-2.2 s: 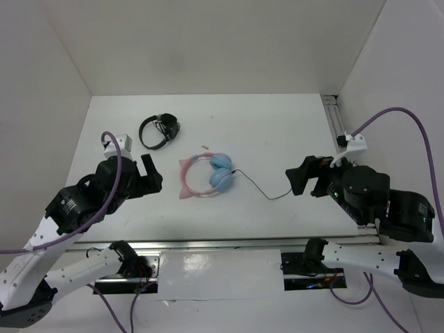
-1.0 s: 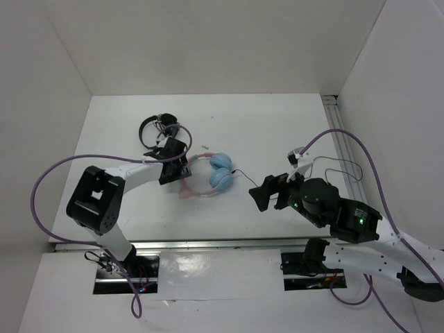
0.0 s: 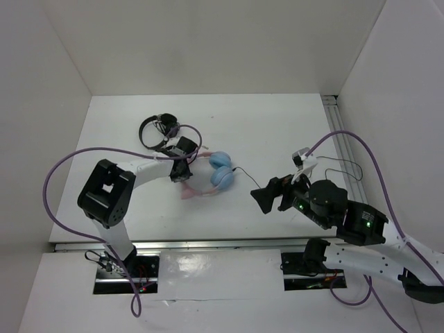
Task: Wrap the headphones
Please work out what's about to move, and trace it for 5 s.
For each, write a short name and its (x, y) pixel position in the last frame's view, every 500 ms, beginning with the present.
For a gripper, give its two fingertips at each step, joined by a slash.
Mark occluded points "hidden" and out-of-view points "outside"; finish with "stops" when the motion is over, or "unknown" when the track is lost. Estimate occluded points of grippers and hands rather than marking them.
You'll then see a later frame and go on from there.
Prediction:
pink and blue cat-ear headphones: (207, 174) (180, 165) (159, 167) (158, 171) (169, 163) (177, 145) (176, 127) (173, 112) (169, 130) (179, 161) (209, 200)
robot's left gripper: (180, 180)/(183, 179) (151, 165)/(154, 164) (118, 174)/(121, 174) (118, 174)/(121, 173) (136, 164)/(139, 163) (148, 154)/(151, 153) (152, 142)/(153, 141) (146, 137)/(148, 134) (134, 136)/(136, 135) (148, 161)/(150, 161) (194, 183)/(196, 185)
robot's right gripper: (251, 191)/(273, 181) (236, 207)/(252, 186) (214, 195)/(229, 173) (210, 187)/(210, 187) (219, 182)/(220, 179) (215, 190)/(219, 183) (213, 194)/(213, 194) (203, 188)/(203, 188) (208, 212)/(208, 212) (244, 184)/(244, 184) (254, 168)/(254, 168)

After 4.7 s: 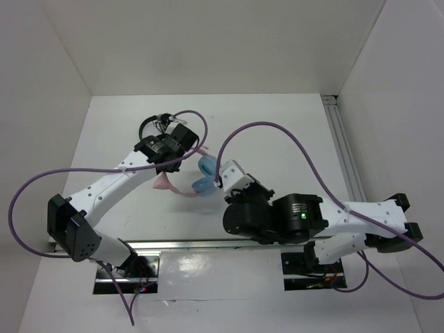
pink and blue cat-ear headphones: (189, 171) (221, 218) (214, 235) (204, 234) (194, 228) (192, 232) (199, 209) (211, 160) (200, 137) (187, 121) (178, 117)
robot's left gripper: (162, 164)/(165, 165) (204, 190)/(206, 193) (203, 200)/(204, 203) (189, 196)/(191, 200) (172, 187)/(174, 190) (175, 191)/(177, 195) (176, 174)/(178, 177) (177, 152)/(180, 153) (152, 138)/(155, 136) (154, 133)/(157, 132) (143, 130)/(146, 128)
robot's right gripper: (247, 177)/(247, 177) (253, 169)/(253, 169) (255, 172)/(255, 172) (265, 161)/(265, 161) (253, 162)/(253, 162) (248, 160)/(248, 160) (235, 163)/(235, 163) (211, 184)/(211, 184) (197, 196)/(197, 196) (186, 221)/(186, 221) (186, 236)/(186, 235)

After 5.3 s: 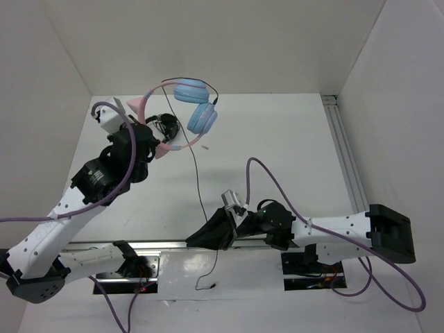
pink and blue cat-ear headphones: (177, 114) (170, 111) (164, 113) (170, 135) (180, 148) (182, 139) (187, 150) (199, 183) (213, 211) (218, 228) (218, 228)
robot's left gripper: (144, 129)/(147, 127) (140, 126)/(142, 125) (132, 127)/(134, 125) (137, 143)/(140, 141) (148, 171)/(150, 170) (147, 150)/(150, 148) (158, 161)/(160, 160) (169, 189)/(172, 188) (186, 203)/(189, 203) (195, 210)/(197, 211) (192, 215)/(194, 216)
robot's right gripper: (186, 244)/(185, 241) (187, 249)/(186, 245) (185, 260)/(184, 254) (181, 230)/(181, 230) (189, 205)/(189, 205) (180, 233)/(180, 233) (179, 237)/(179, 237) (192, 211)/(192, 211) (208, 198)/(208, 198) (220, 173)/(220, 173) (231, 165)/(231, 165)

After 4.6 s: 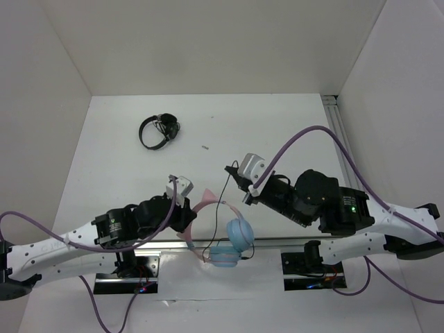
pink and blue cat-ear headphones: (219, 231) (218, 228) (221, 213) (229, 175) (220, 141) (210, 117) (190, 107) (179, 111) (182, 124) (178, 130) (175, 131)
robot's left gripper: (194, 213)/(196, 214) (192, 214)/(194, 216) (194, 198)/(197, 199) (202, 158)/(205, 159) (194, 139)/(196, 139) (186, 125)/(188, 123) (164, 123)/(166, 121) (152, 124)/(154, 122) (151, 140)/(153, 139) (148, 149)/(150, 147) (145, 148)/(147, 146)
robot's right gripper: (226, 167)/(226, 167) (228, 161)/(228, 161) (247, 115)/(247, 115) (242, 114)/(242, 114) (230, 129)/(230, 129) (215, 147)/(215, 147) (218, 152)/(218, 152) (196, 195)/(196, 195) (189, 205)/(189, 205) (187, 220)/(187, 217) (187, 221)/(185, 216)

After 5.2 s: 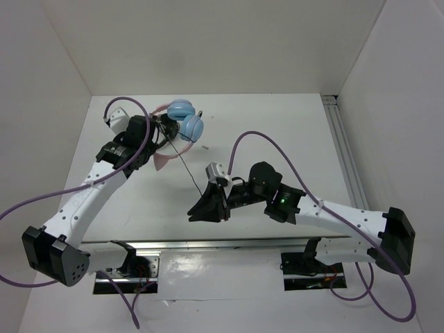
pink and blue cat-ear headphones: (174, 131) (187, 142) (200, 165) (198, 180) (195, 192) (194, 188) (209, 186) (215, 170) (220, 152) (228, 145) (235, 142)
robot's left gripper: (145, 147)/(147, 145) (155, 150)/(158, 149) (178, 154)/(181, 155) (172, 162)/(174, 164) (170, 170)/(173, 173) (164, 162)/(166, 165) (180, 159)/(182, 161) (182, 153)/(185, 154) (184, 145)/(187, 145) (191, 141)/(194, 141) (198, 141)/(201, 141)
robot's right gripper: (188, 219)/(187, 215) (191, 187)/(191, 187) (205, 165)/(205, 165) (220, 154)/(220, 154) (229, 150)/(229, 150) (230, 138)/(230, 138) (233, 130)/(234, 129) (224, 149)/(224, 148) (221, 159)/(221, 159) (221, 167)/(221, 167) (231, 166)/(231, 166)

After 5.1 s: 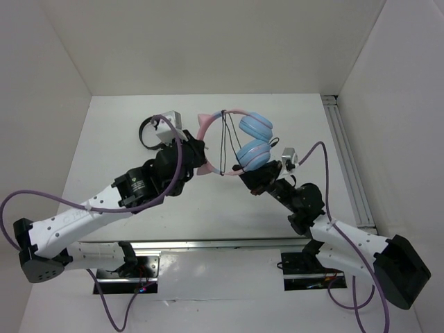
pink and blue cat-ear headphones: (236, 142) (253, 135) (260, 139) (265, 136) (270, 133) (273, 133) (276, 134) stops
robot's left gripper: (199, 142)/(202, 141) (223, 139)/(226, 138) (232, 143)/(234, 142) (242, 141)/(244, 140) (245, 138)/(247, 137) (248, 139)/(250, 138) (250, 140)/(256, 136) (256, 133)/(270, 127) (242, 124)/(262, 117) (170, 155)/(195, 150) (114, 209)/(134, 207)
robot's right gripper: (233, 166)/(233, 166) (248, 154)/(248, 154) (261, 157)/(261, 157) (266, 152)/(266, 152) (268, 151)/(268, 151) (270, 151)/(270, 151) (270, 154)/(271, 155) (273, 156)/(274, 158) (278, 155)/(281, 160) (272, 124)/(291, 130) (284, 164)/(306, 163)

